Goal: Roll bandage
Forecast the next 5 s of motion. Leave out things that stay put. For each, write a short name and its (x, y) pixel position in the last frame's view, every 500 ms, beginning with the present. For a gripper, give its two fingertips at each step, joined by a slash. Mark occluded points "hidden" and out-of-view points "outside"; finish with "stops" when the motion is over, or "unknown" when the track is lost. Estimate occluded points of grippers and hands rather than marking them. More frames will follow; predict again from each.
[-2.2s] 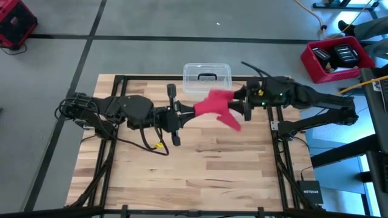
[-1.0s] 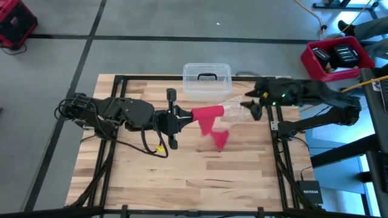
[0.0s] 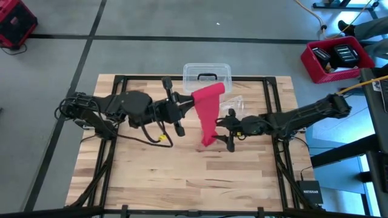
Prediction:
pink bandage: (208, 109) (210, 116) (211, 116) (211, 116) (211, 116) (211, 115) (211, 115) (211, 114) (212, 113) (209, 114) (208, 118)
robot's left gripper: (200, 98)/(200, 99) (203, 107)/(203, 108) (203, 109)/(203, 110) (203, 108)/(203, 110) (203, 108)/(203, 109) (204, 106)/(204, 108) (204, 107)/(204, 108) (201, 98)/(201, 100) (201, 90)/(202, 91) (202, 97)/(202, 98) (203, 103)/(203, 104)
robot's right gripper: (212, 136)/(213, 125) (214, 118)/(216, 107) (211, 124)/(211, 113) (212, 125)/(212, 114) (212, 124)/(213, 114) (210, 123)/(211, 112) (211, 120)/(211, 119) (213, 134)/(213, 134) (217, 144)/(217, 143) (215, 123)/(217, 112) (223, 125)/(224, 112)

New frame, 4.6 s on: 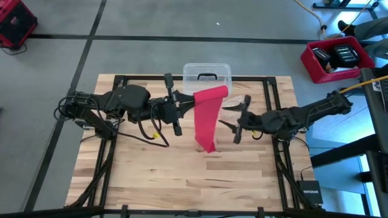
pink bandage: (208, 114) (208, 118) (210, 119) (210, 119) (213, 114) (215, 116) (223, 127) (230, 137) (232, 129) (227, 131) (218, 145)
robot's left gripper: (202, 98)/(202, 99) (203, 103)/(203, 104) (204, 107)/(204, 108) (204, 106)/(204, 107) (203, 96)/(203, 97) (199, 82)/(199, 83) (198, 105)/(198, 105) (195, 125)/(195, 126) (195, 151)/(194, 151) (202, 168)/(202, 169) (206, 168)/(206, 168)
robot's right gripper: (219, 120)/(222, 108) (221, 124)/(222, 112) (212, 128)/(211, 116) (201, 126)/(202, 116) (208, 138)/(207, 137) (220, 164)/(220, 163) (237, 169)/(236, 169) (245, 152)/(245, 151) (248, 99)/(248, 98) (232, 84)/(232, 83) (209, 113)/(209, 113)

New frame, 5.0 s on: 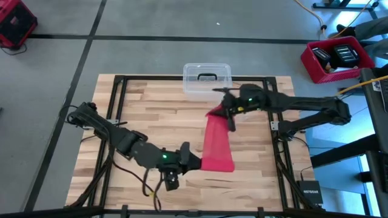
pink bandage: (218, 145) (217, 131) (216, 125) (216, 122) (212, 122) (207, 124) (199, 131) (180, 147) (177, 148) (178, 143) (179, 137)
robot's left gripper: (206, 168)/(206, 168) (207, 128)/(207, 128) (205, 132)/(204, 133) (198, 137)/(198, 138) (194, 137)/(194, 137) (177, 127)/(177, 128) (166, 130)/(166, 130) (162, 151)/(162, 152) (166, 136)/(166, 137) (173, 126)/(173, 127) (179, 113)/(180, 114)
robot's right gripper: (209, 113)/(209, 113) (202, 129)/(201, 128) (212, 124)/(209, 115) (216, 113)/(213, 106) (219, 116)/(218, 109) (224, 123)/(221, 116) (228, 121)/(225, 115) (230, 107)/(230, 100) (215, 129)/(213, 119) (204, 145)/(201, 135) (196, 137)/(197, 127)

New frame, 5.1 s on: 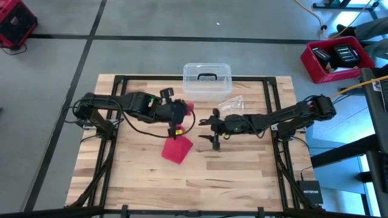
pink bandage: (179, 136) (207, 117) (210, 115) (212, 115) (213, 116) (214, 117) (214, 118) (214, 118) (214, 117) (213, 118) (218, 126)
robot's left gripper: (183, 110)/(183, 111) (210, 107)/(210, 108) (211, 105)/(211, 106) (212, 105)/(213, 106) (215, 103)/(215, 104) (214, 109)/(214, 110) (212, 113)/(212, 114) (213, 111)/(213, 112) (212, 113)/(212, 114) (208, 106)/(208, 107) (198, 100)/(198, 101)
robot's right gripper: (199, 135)/(199, 125) (222, 126)/(223, 115) (218, 132)/(218, 122) (215, 132)/(216, 123) (216, 126)/(216, 126) (217, 130)/(217, 126) (230, 132)/(228, 121) (218, 132)/(217, 120) (210, 129)/(210, 123) (214, 140)/(214, 140) (226, 158)/(226, 158)

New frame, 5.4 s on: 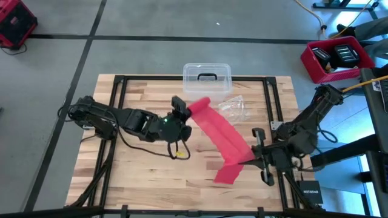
pink bandage: (223, 137) (230, 142) (231, 130) (219, 136) (215, 150) (215, 154) (214, 146) (209, 132) (208, 124) (204, 130) (207, 141)
robot's left gripper: (193, 110)/(193, 110) (193, 135)/(193, 135) (198, 156)/(198, 156) (201, 170)/(201, 170) (204, 177)/(203, 177) (207, 159)/(207, 160) (204, 153)/(204, 153) (194, 141)/(194, 141) (193, 139)/(193, 140) (192, 148)/(192, 149) (190, 156)/(190, 157)
robot's right gripper: (239, 164)/(239, 164) (248, 131)/(248, 131) (244, 96)/(245, 96) (222, 96)/(222, 96) (210, 119)/(210, 119) (205, 144)/(204, 144) (209, 138)/(207, 132) (209, 126)/(210, 121) (211, 116)/(213, 109) (207, 101)/(212, 94) (213, 113)/(216, 104)

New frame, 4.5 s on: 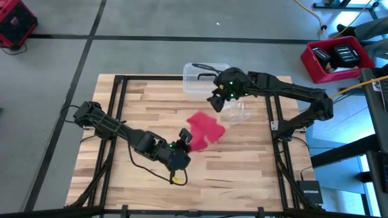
pink bandage: (204, 130) (207, 141) (207, 136) (209, 122) (209, 117) (208, 121) (209, 127) (210, 131) (207, 140) (204, 140) (205, 126)
robot's left gripper: (192, 148)/(192, 149) (190, 156)/(190, 157) (196, 139)/(195, 140) (201, 119)/(201, 120) (201, 111)/(201, 112) (202, 118)/(202, 119) (204, 124)/(204, 125) (203, 132)/(203, 133) (199, 134)/(199, 135) (185, 154)/(185, 155) (196, 119)/(196, 120)
robot's right gripper: (207, 101)/(212, 94) (213, 113)/(216, 104) (222, 135)/(222, 125) (224, 141)/(223, 131) (228, 134)/(229, 124) (224, 138)/(224, 127) (218, 130)/(219, 118) (212, 126)/(212, 125) (211, 125)/(211, 125) (209, 124)/(209, 124) (208, 123)/(208, 122)

